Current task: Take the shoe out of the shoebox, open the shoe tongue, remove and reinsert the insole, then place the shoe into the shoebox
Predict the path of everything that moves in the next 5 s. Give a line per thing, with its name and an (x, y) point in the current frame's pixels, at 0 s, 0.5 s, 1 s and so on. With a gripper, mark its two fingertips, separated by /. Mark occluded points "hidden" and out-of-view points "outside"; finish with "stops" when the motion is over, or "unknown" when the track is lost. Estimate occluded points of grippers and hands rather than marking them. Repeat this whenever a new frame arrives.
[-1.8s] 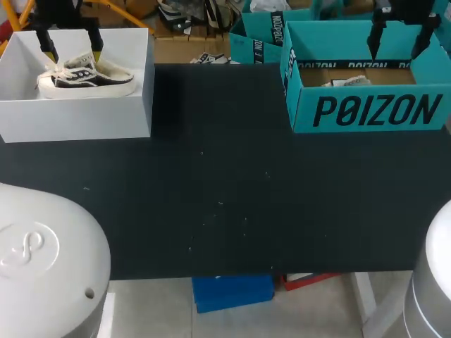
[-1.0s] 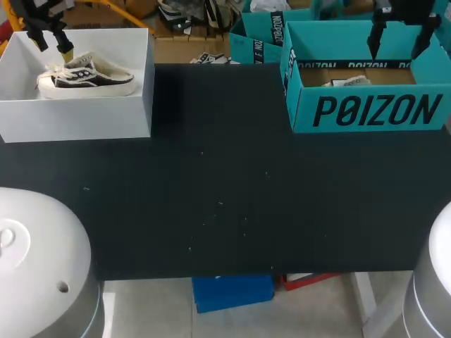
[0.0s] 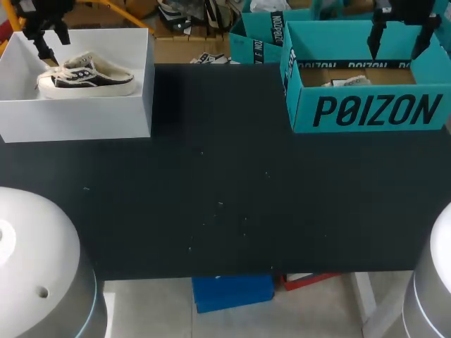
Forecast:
black and white canvas sneaker: (86, 77) (86, 77) (86, 77) (86, 77) (86, 77) (86, 77) (81, 68) (77, 57) (75, 47) (104, 58) (145, 103)
robot's left gripper: (66, 46)/(56, 66) (71, 53)/(66, 67) (77, 66)/(72, 78) (81, 77)/(78, 85) (85, 81)/(82, 90) (86, 89)/(86, 95) (90, 80)/(90, 81) (78, 65)/(78, 66) (75, 54)/(75, 55) (102, 61)/(102, 62) (148, 120)/(148, 121)

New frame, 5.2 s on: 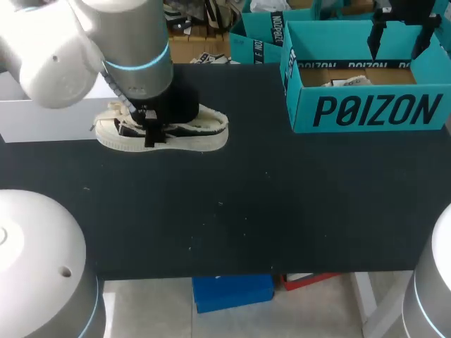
black and white canvas sneaker: (161, 129) (185, 157) (192, 163) (199, 168) (204, 172) stops
robot's left gripper: (162, 138)/(162, 140) (187, 168)/(187, 169) (200, 173)/(200, 175) (206, 182)/(206, 183) (205, 158)/(206, 183) (182, 128)/(185, 156) (152, 130)/(151, 157) (134, 130)/(131, 155) (136, 135)/(129, 164) stops

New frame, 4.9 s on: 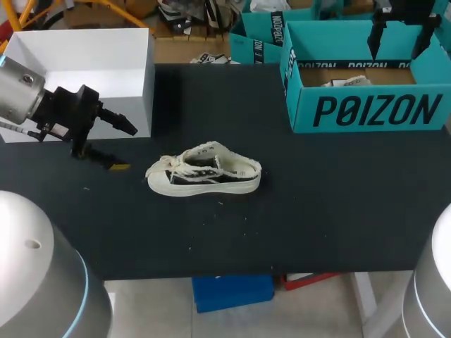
robot's right gripper: (374, 58)/(410, 58) (374, 59)/(410, 58) (351, 72)/(383, 58) (357, 82)/(375, 56) (333, 113)/(337, 82) (304, 131)/(306, 102) (300, 129)/(302, 99) (288, 139)/(289, 109) (274, 159)/(274, 129) (257, 167)/(258, 139) (249, 177)/(250, 150)

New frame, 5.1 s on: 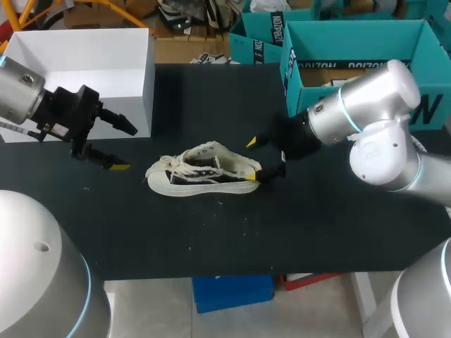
robot's left gripper: (136, 136)/(129, 166) (136, 136)/(129, 166) (136, 136)/(129, 166) (136, 136)/(129, 166) (135, 139)/(130, 168) (153, 141)/(158, 168) (153, 138)/(161, 163) (169, 136)/(192, 149) (168, 142)/(200, 143) (187, 144)/(222, 146) (195, 147)/(230, 154)
robot's right gripper: (247, 179)/(248, 152) (239, 184)/(240, 157) (237, 190)/(238, 163) (235, 191)/(236, 168) stops

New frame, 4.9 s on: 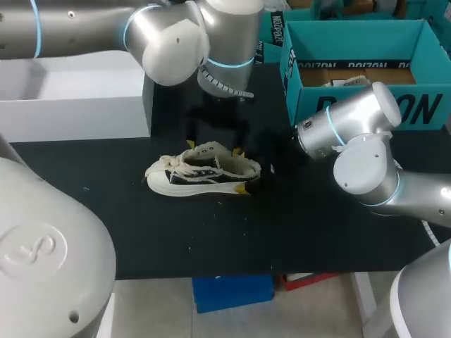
robot's left gripper: (195, 145)/(230, 151) (191, 153)/(224, 163) (193, 158)/(216, 168) (202, 164)/(207, 166) (206, 156)/(207, 157) (199, 144)/(200, 144) (186, 145)/(187, 145) (175, 151)/(176, 151) (168, 160)/(169, 160) (166, 159)/(182, 157) (176, 141)/(186, 141)

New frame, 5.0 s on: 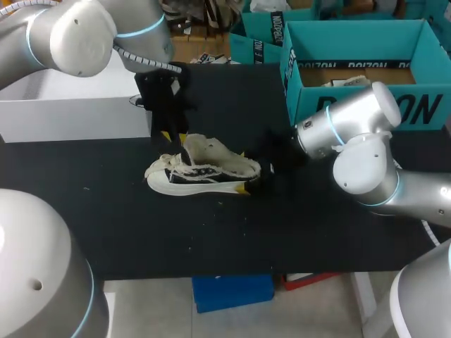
robot's left gripper: (176, 141)/(186, 141) (208, 126)/(208, 126) (214, 125)/(214, 125) (211, 126)/(211, 126) (206, 135)/(206, 135) (211, 139)/(211, 139) (211, 157)/(211, 157) (216, 165)/(216, 165) (214, 175)/(214, 175) (212, 186)/(212, 186) (212, 189)/(212, 189)

